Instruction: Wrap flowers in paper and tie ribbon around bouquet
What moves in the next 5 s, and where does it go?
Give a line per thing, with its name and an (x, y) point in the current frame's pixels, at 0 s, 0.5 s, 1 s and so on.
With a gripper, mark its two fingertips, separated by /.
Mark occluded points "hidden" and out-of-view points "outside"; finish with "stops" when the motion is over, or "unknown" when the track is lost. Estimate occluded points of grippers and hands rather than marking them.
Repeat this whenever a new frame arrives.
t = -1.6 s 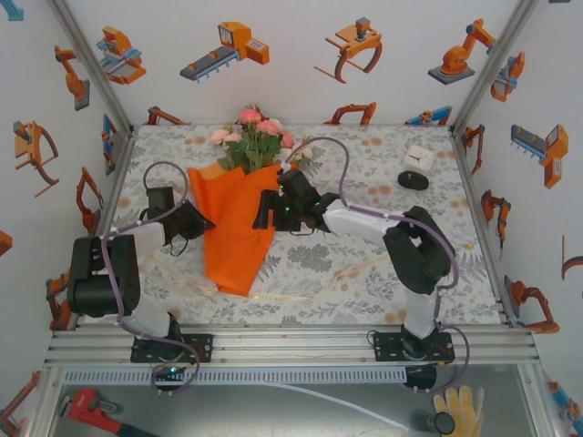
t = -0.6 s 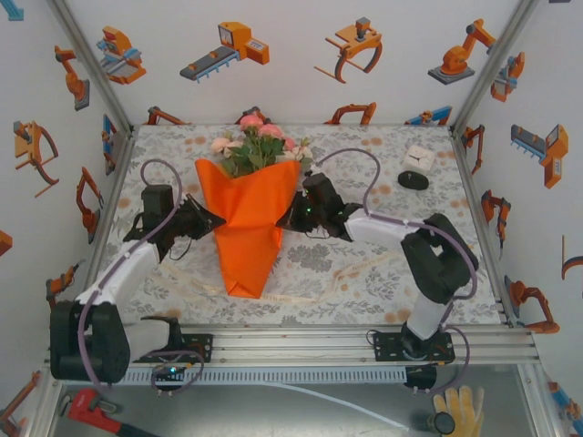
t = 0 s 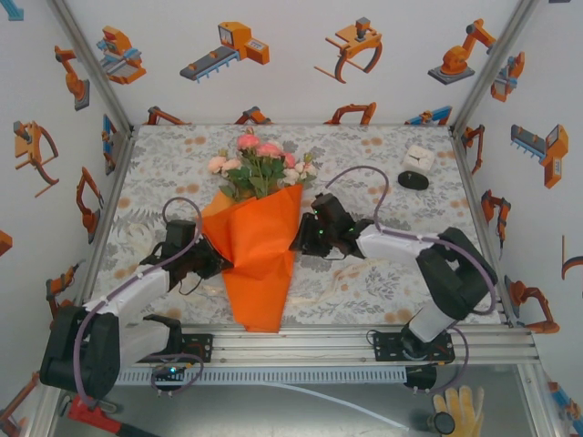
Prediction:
cream ribbon: (248, 295) (248, 295) (250, 286) (255, 264) (255, 264) (255, 264) (255, 264) (255, 264) (248, 262) (256, 236) (267, 223)
robot's left gripper: (222, 253)/(222, 253) (222, 248)/(222, 248) (226, 243)/(226, 243) (227, 239)/(227, 239) (225, 238)/(229, 236) (210, 235)/(220, 228) (142, 280)/(152, 264) (148, 285)/(154, 276) (145, 203)/(145, 203) (240, 144)/(240, 144) (288, 151)/(288, 151)
robot's right gripper: (296, 235)/(307, 238) (362, 247)/(375, 256) (358, 231)/(358, 231) (371, 201)/(373, 203) (288, 215)/(297, 217) (242, 244)/(249, 246) (245, 246)/(252, 247) (243, 248)/(250, 249) (247, 244)/(254, 245) (245, 230)/(255, 230) (269, 229)/(282, 228)

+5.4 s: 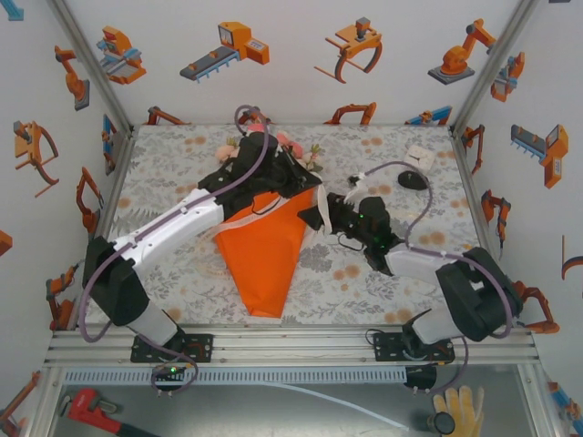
cream ribbon: (278, 223) (296, 228) (303, 235) (310, 243) (314, 248) (314, 248) (314, 248) (314, 240) (314, 239) (310, 237) (306, 235)
robot's left gripper: (310, 167)/(310, 167) (337, 190)/(337, 190) (387, 198)/(387, 198) (408, 205)/(420, 210) (327, 197)/(341, 214) (292, 239)/(304, 258) (299, 241)/(301, 244) (296, 230)/(296, 230) (304, 229)/(304, 229) (305, 228)/(305, 228) (300, 224)/(300, 224)
robot's right gripper: (309, 200)/(319, 202) (375, 199)/(389, 210) (384, 199)/(397, 210) (393, 206)/(393, 206) (392, 188)/(392, 188) (383, 187)/(393, 193) (383, 192)/(393, 198) (386, 195)/(401, 203) (381, 196)/(395, 205) (389, 200)/(389, 200) (344, 177)/(344, 177)

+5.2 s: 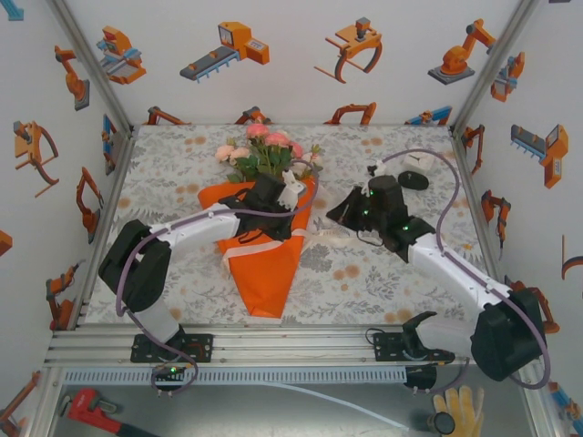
cream ribbon: (304, 235) (288, 239) (278, 241) (276, 240) stops
robot's left gripper: (296, 223)/(296, 223) (290, 214)/(290, 214) (290, 205)/(294, 205) (265, 199)/(277, 202) (253, 212)/(264, 213) (254, 210)/(264, 211) (269, 212)/(272, 211) (265, 206)/(274, 205) (270, 218)/(280, 224) (274, 216)/(280, 219) (276, 205)/(276, 205)
robot's right gripper: (336, 201)/(336, 201) (284, 237)/(284, 237) (283, 227)/(283, 227) (284, 225)/(284, 225) (282, 225)/(282, 225) (280, 220)/(280, 220) stops

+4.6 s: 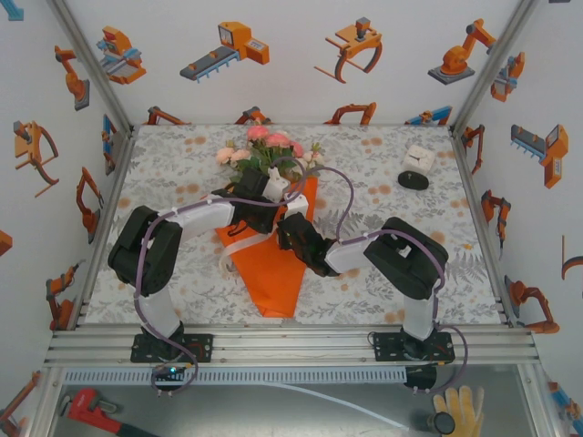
cream ribbon: (276, 239) (275, 236) (273, 234) (273, 235) (273, 234) (273, 232) (274, 233) (275, 231) (274, 230) (272, 229) (270, 228)
robot's left gripper: (276, 216)/(278, 218) (277, 199)/(277, 199) (259, 203)/(268, 206) (262, 220)/(275, 230) (274, 214)/(275, 214) (272, 199)/(279, 203) (274, 208)/(283, 213) (286, 205)/(286, 205) (286, 201)/(290, 203) (262, 190)/(278, 198) (244, 192)/(262, 196)
robot's right gripper: (280, 219)/(280, 219) (280, 218)/(280, 218) (278, 216)/(278, 216) (282, 218)/(282, 218) (282, 218)/(282, 218) (281, 218)/(281, 218) (282, 217)/(282, 217) (281, 217)/(281, 217) (278, 209)/(278, 209) stops

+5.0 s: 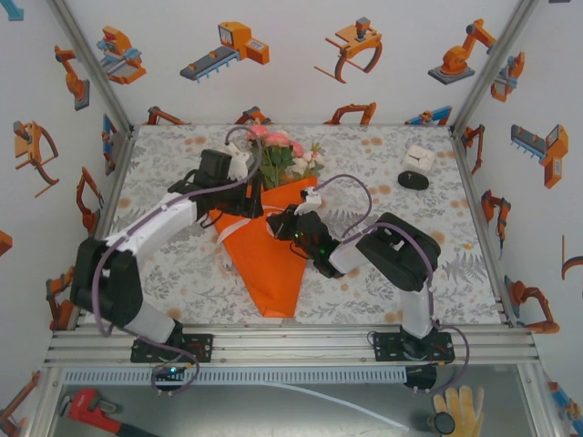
cream ribbon: (270, 228) (271, 229) (275, 231) (279, 238) (281, 243) (283, 245) (284, 246) (285, 248) (287, 249) (284, 246) (280, 242)
robot's left gripper: (244, 193)/(262, 197) (256, 202)/(258, 202) (264, 194)/(264, 194) (298, 200)/(299, 200) (309, 217)/(310, 217) (306, 216)/(309, 217) (304, 220)/(307, 222) (282, 201)/(292, 208) (291, 221)/(301, 226) (286, 228)/(291, 230) (269, 212)/(269, 212)
robot's right gripper: (277, 208)/(277, 208) (271, 208)/(281, 209) (283, 205)/(299, 207) (315, 213)/(332, 216) (308, 218)/(325, 214) (298, 214)/(311, 205) (303, 208)/(303, 208) (308, 210)/(308, 210) (309, 207)/(309, 207) (309, 207)/(309, 207) (312, 221)/(324, 214)

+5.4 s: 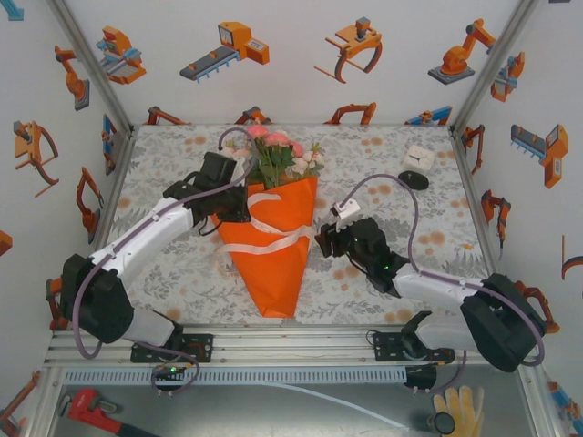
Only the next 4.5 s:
cream ribbon: (274, 239) (265, 237) (259, 243) (258, 244) (258, 244) (269, 246) (281, 249) (283, 250) (291, 249) (285, 249)
robot's left gripper: (248, 202)/(248, 202) (204, 207)/(204, 207) (193, 216)/(193, 216) (196, 216)/(196, 216) (198, 216)/(198, 216) (189, 219)/(189, 219) (165, 228)/(165, 228) (152, 242)/(152, 242) (148, 249)/(151, 243) (185, 202)/(206, 196)
robot's right gripper: (317, 226)/(331, 219) (316, 244)/(331, 237) (298, 253)/(311, 243) (297, 262)/(307, 251) (293, 274)/(301, 261) (322, 238)/(322, 238) (400, 221)/(400, 221) (416, 218)/(416, 218) (436, 215)/(439, 218) (361, 189)/(377, 187)

